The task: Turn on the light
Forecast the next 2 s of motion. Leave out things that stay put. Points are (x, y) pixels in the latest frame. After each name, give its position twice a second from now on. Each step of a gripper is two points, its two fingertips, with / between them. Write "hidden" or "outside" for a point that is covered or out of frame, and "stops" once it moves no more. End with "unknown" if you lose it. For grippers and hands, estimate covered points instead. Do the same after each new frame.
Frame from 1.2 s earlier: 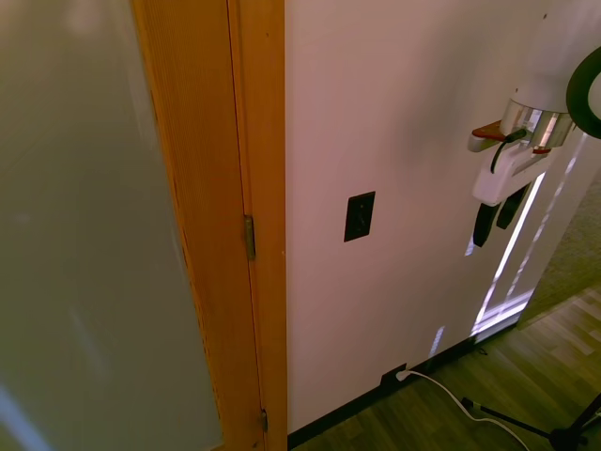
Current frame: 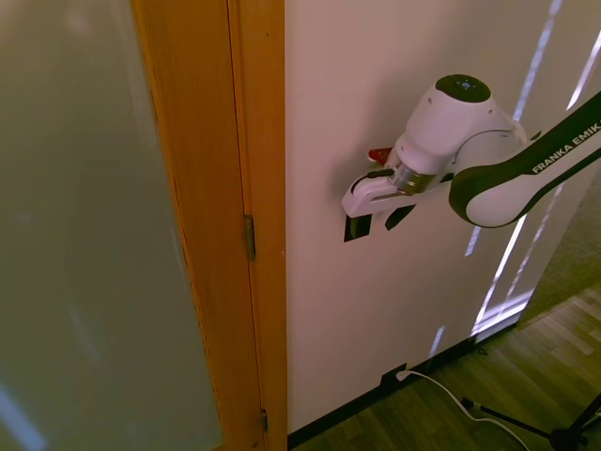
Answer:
robot gripper: (354, 236)/(388, 229) (358, 233)/(386, 225) (351, 232)/(373, 225) (349, 232)/(367, 226) (350, 224)/(365, 219)

